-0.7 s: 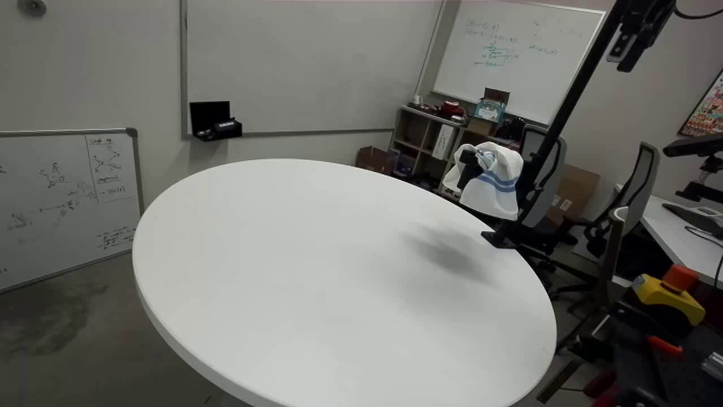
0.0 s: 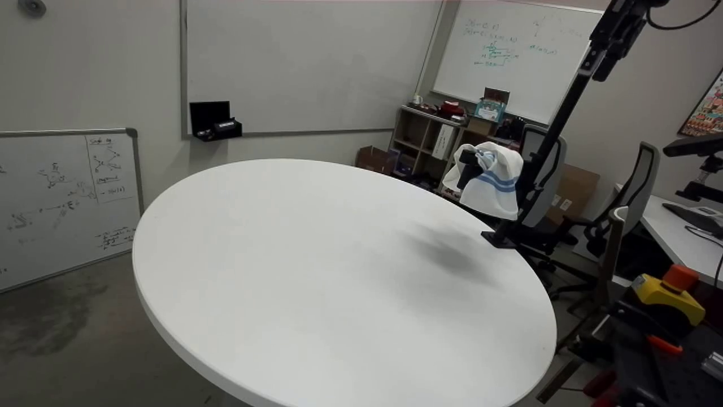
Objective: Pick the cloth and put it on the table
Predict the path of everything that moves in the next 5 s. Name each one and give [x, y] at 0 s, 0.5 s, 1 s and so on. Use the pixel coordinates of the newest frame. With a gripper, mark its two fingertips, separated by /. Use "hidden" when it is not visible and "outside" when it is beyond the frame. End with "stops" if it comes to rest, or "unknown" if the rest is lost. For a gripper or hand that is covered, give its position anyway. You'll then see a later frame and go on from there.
white cloth with blue stripes: [487, 181] [487, 181] [487, 181] [487, 181] [487, 181] [487, 181] [485, 185] [483, 187] [482, 185] [477, 169] [480, 155]
gripper: [597, 80]/[583, 76] [553, 101]/[536, 100] [517, 119]/[498, 121] [501, 133]/[481, 137] [496, 139]/[476, 143] [496, 144]/[476, 149] [497, 149]/[478, 155] [492, 154]/[481, 158] [488, 155]/[487, 156] [491, 149]/[489, 150] [504, 105]/[503, 104]

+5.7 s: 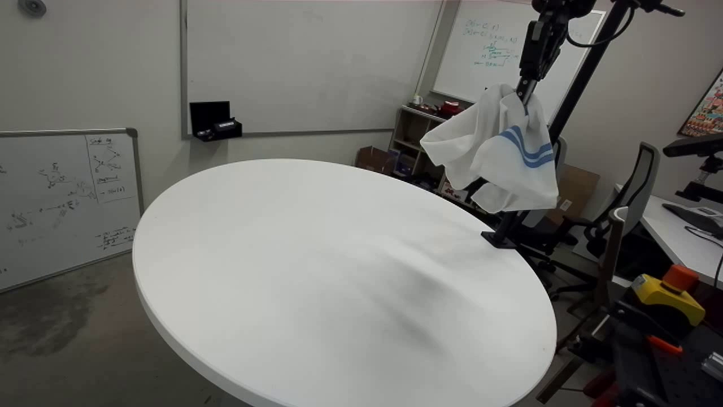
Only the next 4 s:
white cloth with blue stripes: [497, 149] [492, 175] [485, 214] [463, 233] [453, 259] [455, 276] stops
gripper: [518, 106]/[517, 106] [512, 131]/[512, 131] [501, 172]/[500, 173] [481, 195]/[479, 196] [470, 221]/[469, 222] [461, 238]/[459, 240] [452, 246]/[450, 247] [452, 241]/[438, 253] [457, 225]/[431, 241]

